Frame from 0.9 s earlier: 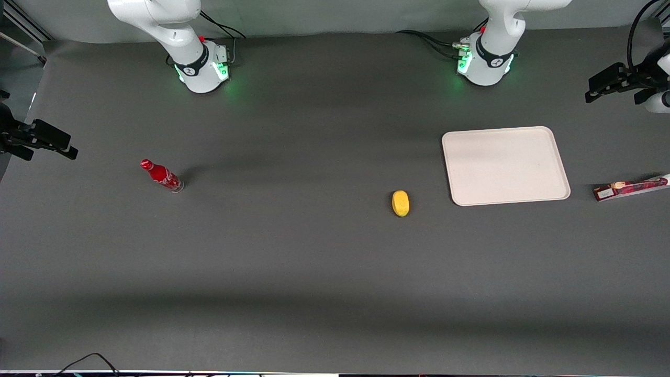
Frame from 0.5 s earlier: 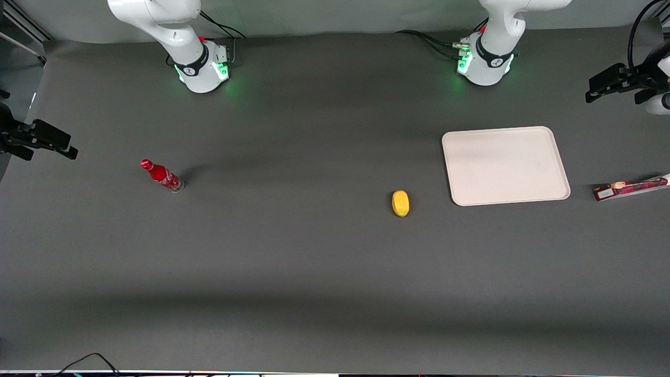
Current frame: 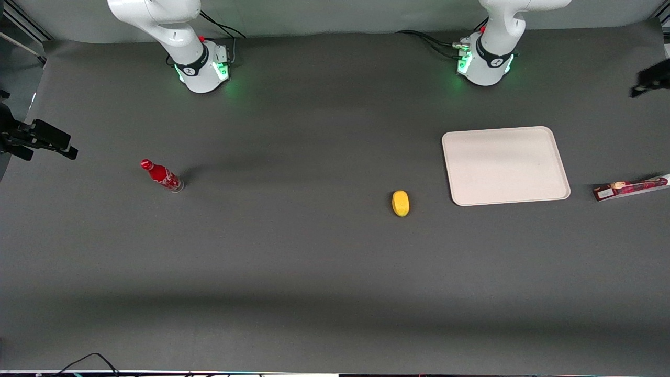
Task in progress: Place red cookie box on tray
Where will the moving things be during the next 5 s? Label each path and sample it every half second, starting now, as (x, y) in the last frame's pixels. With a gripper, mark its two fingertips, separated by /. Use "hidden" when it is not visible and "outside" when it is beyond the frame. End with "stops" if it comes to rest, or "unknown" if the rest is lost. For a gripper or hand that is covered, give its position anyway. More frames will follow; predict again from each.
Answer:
red cookie box: (634, 187) (634, 187) (634, 187) (635, 186) (638, 180) (659, 160) (668, 85) (639, 92) (587, 125) (558, 149) (555, 155)
right gripper: (630, 89)/(632, 97) outside outside (624, 177)/(635, 201) (628, 180)/(637, 196) outside outside (633, 112)/(634, 118) (585, 138)/(586, 144) (557, 157)/(557, 163) (558, 160)/(559, 168)

